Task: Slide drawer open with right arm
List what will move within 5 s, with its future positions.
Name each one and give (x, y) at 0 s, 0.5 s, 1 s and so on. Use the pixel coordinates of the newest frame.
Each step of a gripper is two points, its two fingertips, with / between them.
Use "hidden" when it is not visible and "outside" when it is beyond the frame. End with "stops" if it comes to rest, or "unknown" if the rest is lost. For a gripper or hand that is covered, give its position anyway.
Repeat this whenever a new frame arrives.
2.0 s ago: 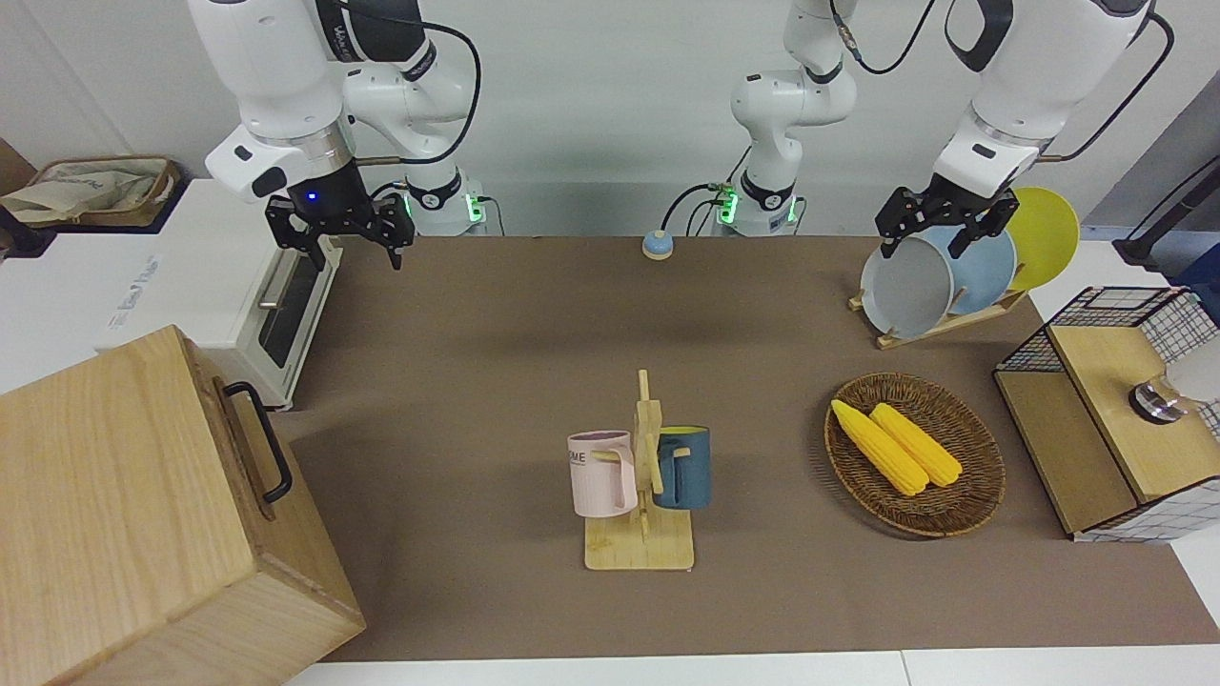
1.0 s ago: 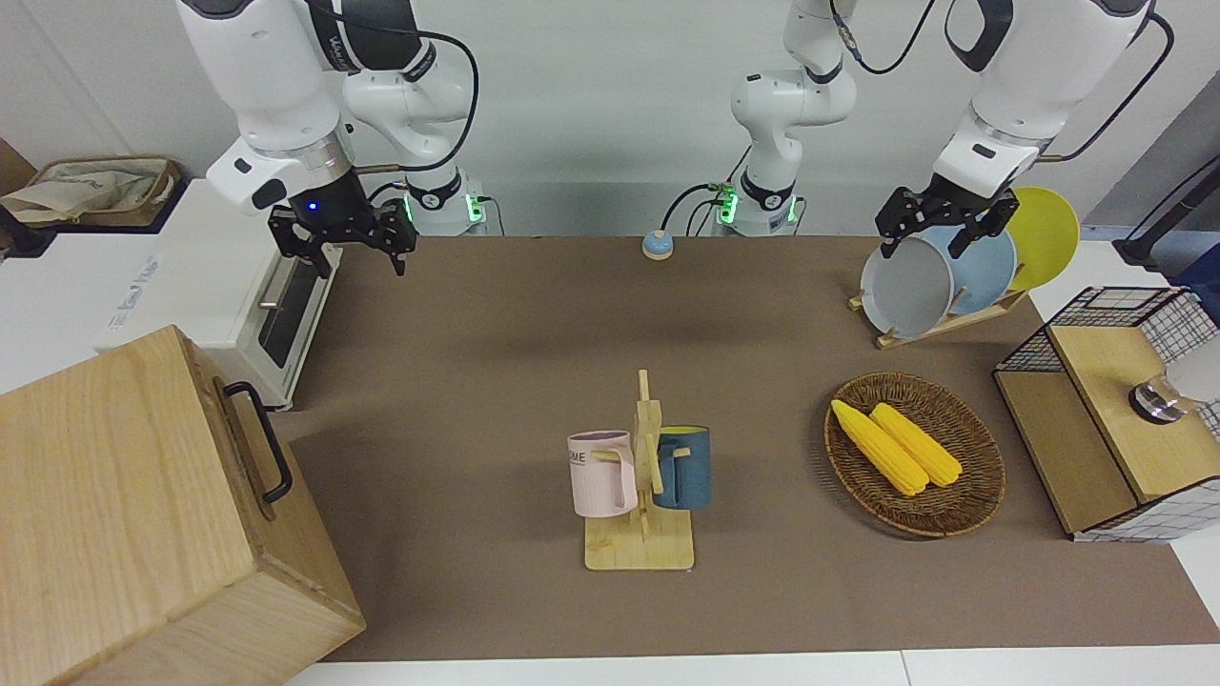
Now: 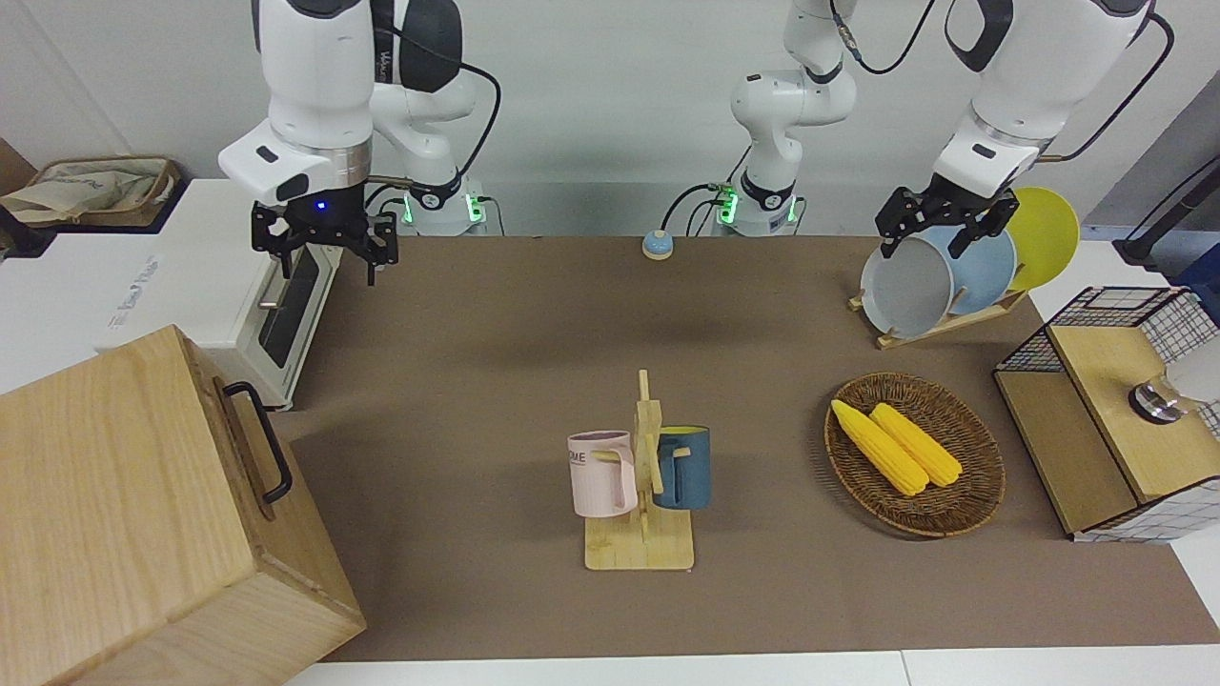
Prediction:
robot's right gripper: (287, 273)/(365, 286) (285, 286)/(354, 308) (284, 323)/(338, 347) (283, 355)/(327, 382) (284, 389)/(321, 417) (269, 405)/(300, 436) (252, 418)/(287, 450) (242, 427)/(279, 458) (238, 442)/(256, 456) (246, 450)/(253, 456) (252, 447)/(259, 453)

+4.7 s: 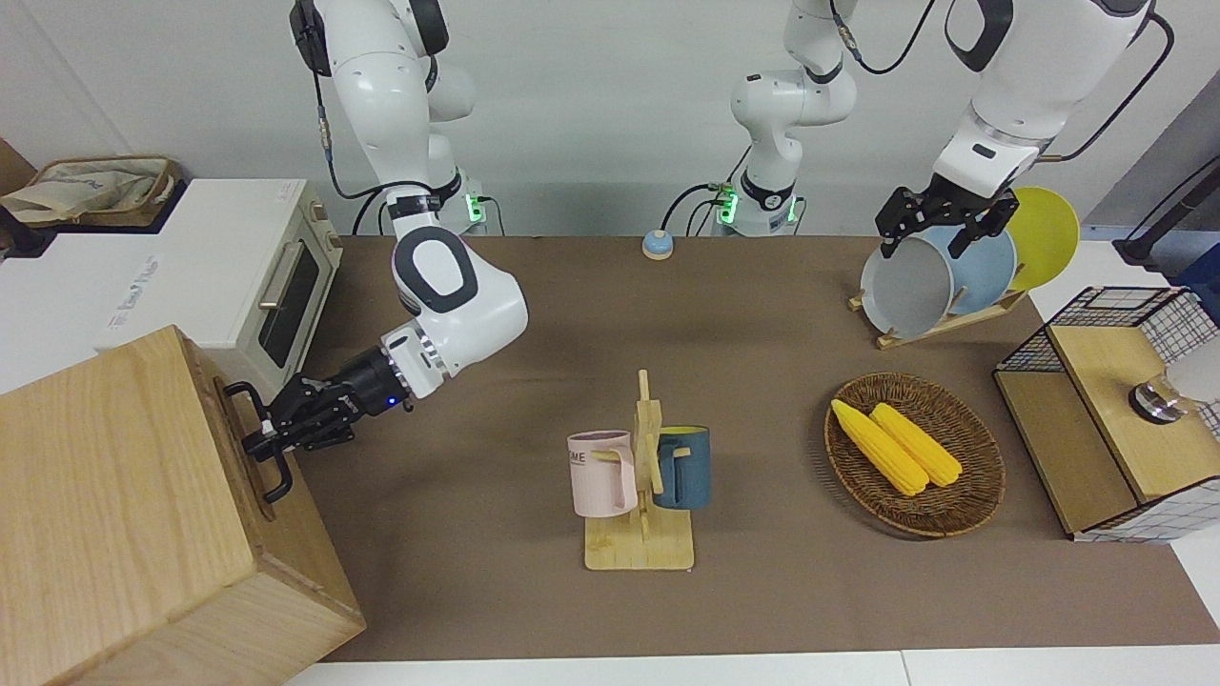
wooden drawer with black handle: (137, 520) (177, 502) (233, 475) (292, 446) (314, 434) (334, 423) stops
small green box: hidden (236, 446) (291, 418) (351, 389) (375, 377) (396, 366) stops
robot's right gripper: (246, 450)/(254, 456) (281, 432)/(288, 438) (347, 399)/(352, 405) (410, 368)/(414, 374) (456, 343)/(459, 350) (457, 341)/(461, 348) (465, 330)/(472, 348) (475, 310)/(488, 347) (484, 304)/(500, 341) (513, 276)/(537, 312) (497, 228)/(542, 261)

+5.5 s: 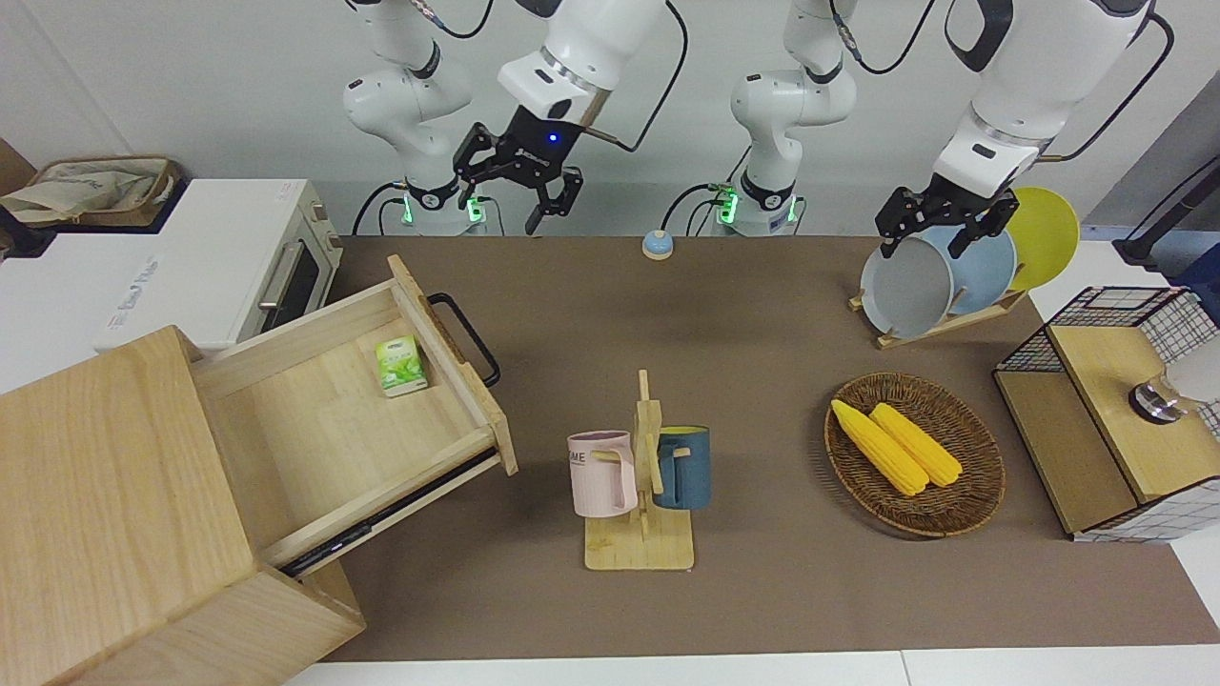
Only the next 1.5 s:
robot's right gripper: (462, 206)/(524, 230) (386, 197)/(459, 207) (321, 218)/(395, 219) (287, 241)/(358, 237)

